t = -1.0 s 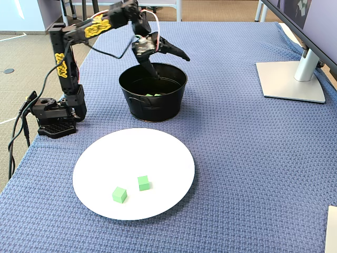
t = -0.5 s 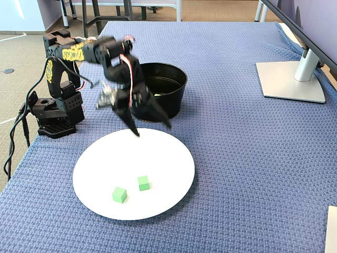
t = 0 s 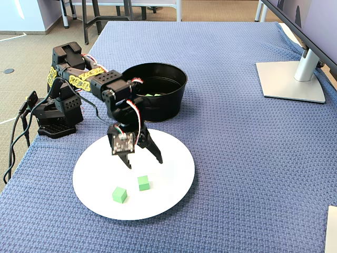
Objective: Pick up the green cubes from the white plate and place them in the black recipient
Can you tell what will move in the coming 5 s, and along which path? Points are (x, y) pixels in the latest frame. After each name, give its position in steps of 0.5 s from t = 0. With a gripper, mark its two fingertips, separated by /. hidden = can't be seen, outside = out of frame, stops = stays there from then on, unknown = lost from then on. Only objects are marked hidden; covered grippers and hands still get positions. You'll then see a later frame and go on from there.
green cube: (144, 183) (144, 183) (143, 182) (140, 180) (147, 117) (154, 74) (156, 92) (157, 95) stops
gripper: (133, 170)/(154, 167) (134, 182)/(154, 177) (136, 187)/(151, 183) (138, 185)/(140, 185) (145, 119)/(147, 118) (153, 76)/(155, 75) (155, 74)/(173, 65) (136, 127)/(141, 126) (111, 184)/(118, 186) (111, 194)/(124, 199) (111, 201)/(122, 205)

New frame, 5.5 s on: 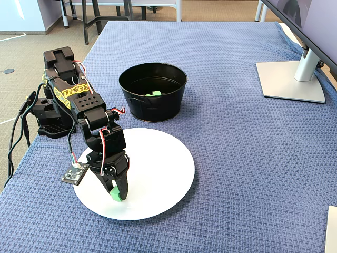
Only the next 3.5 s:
green cube: (117, 193) (134, 149) (147, 91) (159, 81) (165, 94) stops
gripper: (115, 198)/(117, 199) (123, 168)/(125, 168) (154, 87)/(155, 87) (147, 74)/(161, 67) (141, 82)/(143, 81) (114, 107)/(114, 107) (110, 115)/(110, 115) (109, 115)/(109, 115)

